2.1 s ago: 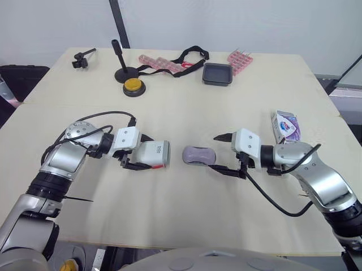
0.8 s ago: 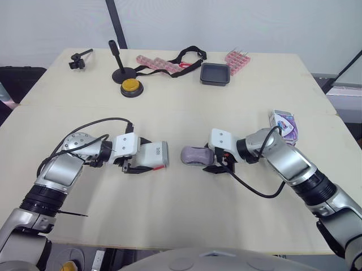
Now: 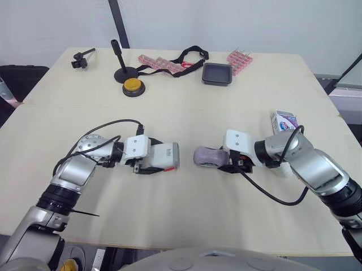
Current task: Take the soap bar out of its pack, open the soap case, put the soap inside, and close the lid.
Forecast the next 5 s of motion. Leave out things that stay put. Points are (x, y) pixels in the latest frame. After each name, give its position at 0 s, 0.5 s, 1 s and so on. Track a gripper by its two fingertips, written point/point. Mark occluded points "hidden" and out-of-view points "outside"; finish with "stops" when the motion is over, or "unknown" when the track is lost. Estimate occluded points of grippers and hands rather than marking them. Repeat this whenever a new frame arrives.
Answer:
purple soap bar: (211, 157) (209, 156) (207, 158) (199, 155) (195, 153) (198, 149) (198, 147) (188, 147) (179, 147) (185, 148) (186, 151)
grey soap case with red tab: (163, 156) (178, 156) (186, 158) (192, 155) (191, 153) (194, 150) (195, 148) (184, 148) (175, 148) (180, 150) (181, 153)
left gripper: (166, 145)/(164, 169) (181, 144)/(179, 168) (189, 146)/(187, 170) (194, 144)/(191, 168) (193, 142)/(191, 166) (196, 139)/(194, 162) (196, 136)/(194, 161) (186, 136)/(185, 161) (176, 137)/(177, 162) (181, 138)/(182, 164) (182, 141)/(183, 168)
right gripper: (218, 149)/(217, 168) (216, 148)/(215, 168) (214, 149)/(214, 168) (207, 142)/(208, 167) (221, 140)/(220, 159) (217, 146)/(217, 152) (214, 150)/(214, 153) (222, 141)/(218, 152) (222, 135)/(213, 152) (201, 150)/(193, 155) (195, 154)/(186, 158)

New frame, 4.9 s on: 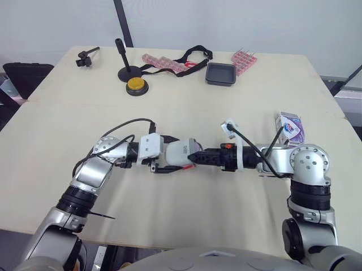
purple soap bar: (186, 151) (187, 152) (187, 152) (188, 151) (191, 147) (209, 135) (216, 142) (213, 142) (211, 141) stops
grey soap case with red tab: (181, 153) (182, 153) (183, 154) (183, 153) (186, 148) (205, 137) (212, 144) (211, 143) (209, 143) stops
left gripper: (182, 141)/(183, 168) (183, 140)/(184, 168) (184, 140)/(185, 168) (184, 139)/(185, 168) (177, 138)/(179, 168) (165, 135)/(167, 161) (186, 126)/(190, 151) (206, 130)/(210, 155) (208, 132)/(212, 153) stops
right gripper: (196, 153)/(187, 157) (190, 157)/(182, 160) (189, 157)/(180, 156) (189, 156)/(180, 160) (192, 152)/(184, 155) (209, 141)/(204, 146) (219, 139)/(218, 155) (217, 138)/(217, 153) (215, 138)/(215, 153) stops

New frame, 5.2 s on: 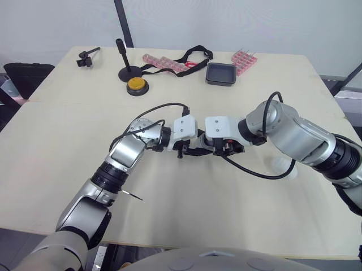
purple soap bar: (209, 142) (208, 141) (206, 143) (206, 146) (207, 148) (205, 148) (208, 144) (211, 147) hidden hidden hidden
grey soap case with red tab: (207, 143) (206, 142) (206, 145) (205, 148) (206, 150) (204, 150) (207, 146) (210, 148) (212, 148) stops
translucent white soap case lid: (284, 168) (284, 168) (286, 169) (288, 170) (288, 170) (287, 170) (279, 159) (255, 137) (238, 135) (224, 139) (218, 141)
left gripper: (210, 134)/(213, 152) (208, 134)/(212, 151) (206, 136)/(210, 152) (204, 138)/(209, 153) (205, 140)/(211, 156) (203, 140)/(209, 156) (206, 136)/(213, 152) (209, 138)/(215, 154) (211, 138)/(217, 155) stops
right gripper: (213, 138)/(213, 154) (210, 132)/(209, 158) (242, 135)/(239, 158) (271, 141)/(267, 161) (282, 154)/(278, 173) (283, 159)/(279, 176) (276, 150)/(273, 165) (248, 129)/(245, 145) (233, 127)/(230, 144) (221, 131)/(220, 149) (216, 132)/(216, 151)

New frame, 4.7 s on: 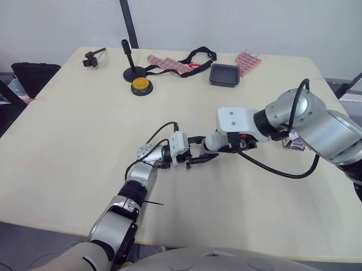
translucent white soap case lid: (219, 141) (218, 141) (217, 142) (215, 141) (214, 141) (215, 143) (214, 145) stops
right gripper: (217, 132)/(216, 151) (216, 133)/(216, 150) (216, 133)/(217, 150) (214, 133)/(215, 150) (213, 132)/(213, 149) (212, 130)/(215, 155) (223, 133)/(225, 159) (240, 125)/(242, 149) (232, 131)/(233, 140) (222, 140)/(222, 145) (216, 144)/(215, 147)

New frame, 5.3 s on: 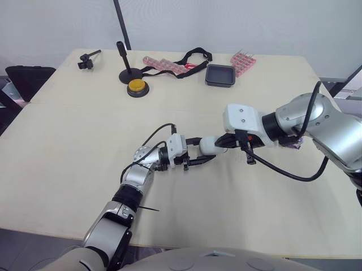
translucent white soap case lid: (213, 146) (213, 146) (213, 146) (211, 147) (209, 149) (209, 149) (209, 149) (209, 149) (209, 148) (210, 146) (206, 146)
right gripper: (215, 142)/(214, 145) (213, 142)/(212, 145) (211, 138)/(211, 141) (214, 136)/(214, 138) (224, 132)/(223, 134) (222, 134)/(222, 136) (212, 142)/(211, 145) (206, 146)/(205, 149) (208, 143)/(208, 146) (215, 138)/(215, 141) (224, 134)/(224, 136)

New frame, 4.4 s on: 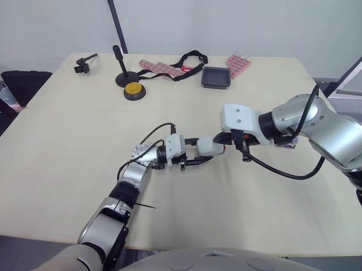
right gripper: (213, 139)/(213, 142) (222, 135)/(222, 137) (227, 128)/(228, 135) (218, 117)/(219, 145) (205, 131)/(208, 161) (201, 133)/(204, 157) (200, 136)/(202, 152) (203, 135)/(205, 152) (206, 134)/(207, 151) (208, 135)/(209, 152) (208, 136)/(210, 153)

